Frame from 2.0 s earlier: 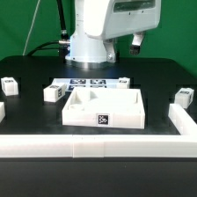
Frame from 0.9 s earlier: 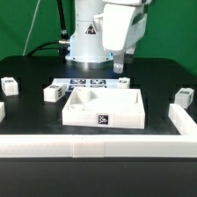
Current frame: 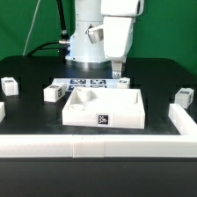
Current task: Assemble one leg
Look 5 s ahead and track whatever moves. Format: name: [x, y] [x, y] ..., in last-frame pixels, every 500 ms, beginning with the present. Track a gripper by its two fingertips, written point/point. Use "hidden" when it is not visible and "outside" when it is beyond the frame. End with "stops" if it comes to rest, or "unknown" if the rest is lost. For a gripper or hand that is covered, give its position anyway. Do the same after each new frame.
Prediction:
white square tabletop: [105, 108] [105, 108] [105, 108] [105, 108] [103, 108] [101, 109] [116, 114] [132, 121] [135, 124] stops
gripper: [117, 79]/[119, 72] [114, 82]/[116, 75] [106, 95]/[109, 86] [105, 99]/[108, 90] [107, 95]/[107, 93] [107, 95]/[107, 94] [115, 99]/[115, 98] [132, 106]/[132, 105] [131, 106]/[131, 105] [132, 110]/[130, 102] [132, 111]/[129, 101]

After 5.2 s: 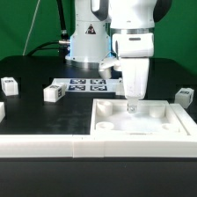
gripper: [132, 111]/[129, 101] [138, 89]/[138, 82] [135, 88]/[143, 82] [142, 89]/[167, 84] [145, 87]/[174, 85] [166, 84]/[192, 86] [167, 84]/[193, 87] [164, 86]/[191, 87] [164, 85]/[191, 88] [169, 90]/[195, 93] [172, 94]/[195, 97]

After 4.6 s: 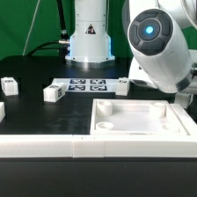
white table leg with markers: [184, 98] [184, 98] [181, 97] [175, 85] [168, 73] [168, 72] [170, 74] [172, 76] [174, 74] [175, 77] [175, 79]
gripper: [170, 91]/[195, 95] [173, 94]/[193, 97] [177, 95]/[189, 96] [173, 86]/[185, 88] [165, 68]/[177, 69] [152, 76]/[166, 76] [151, 73]/[165, 72] [164, 74]/[178, 72] [166, 72]/[181, 71] [167, 76]/[182, 74] [166, 77]/[181, 76]

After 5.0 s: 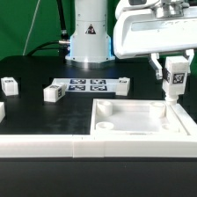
white table leg with markers: [175, 79] [178, 87] [171, 101] [173, 103] [174, 108] stops
gripper: [166, 77]/[181, 76] [168, 85]/[184, 83] [162, 98]/[177, 97] [163, 102]/[179, 100] [164, 106]/[179, 104] [163, 106]/[178, 104] [154, 107]/[187, 103] [155, 101]/[189, 98] [157, 98]/[191, 94] [155, 99]/[190, 94] [162, 98]/[186, 94]

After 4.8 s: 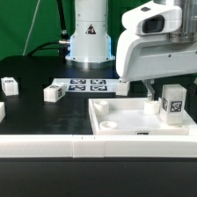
gripper: [158, 99]/[189, 94] [165, 98]/[180, 95] [165, 97]/[182, 97] [168, 96]/[183, 100] [174, 95]/[183, 100] [167, 93]/[190, 102] [160, 95]/outside [156, 100]/[193, 97] [163, 100]/[184, 97] [164, 99]/[181, 99] [163, 99]/[178, 101]

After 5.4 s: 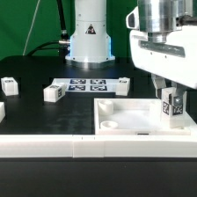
gripper: [165, 98]/[174, 103] [167, 98]/[174, 103] [161, 96]/[188, 104] [158, 98]/[195, 100] [153, 100]/[191, 98] [162, 100]/[182, 98] [163, 99]/[181, 99] [165, 98]/[180, 100] [167, 98]/[178, 101] [170, 98]/[178, 102] [162, 97]/[190, 104]

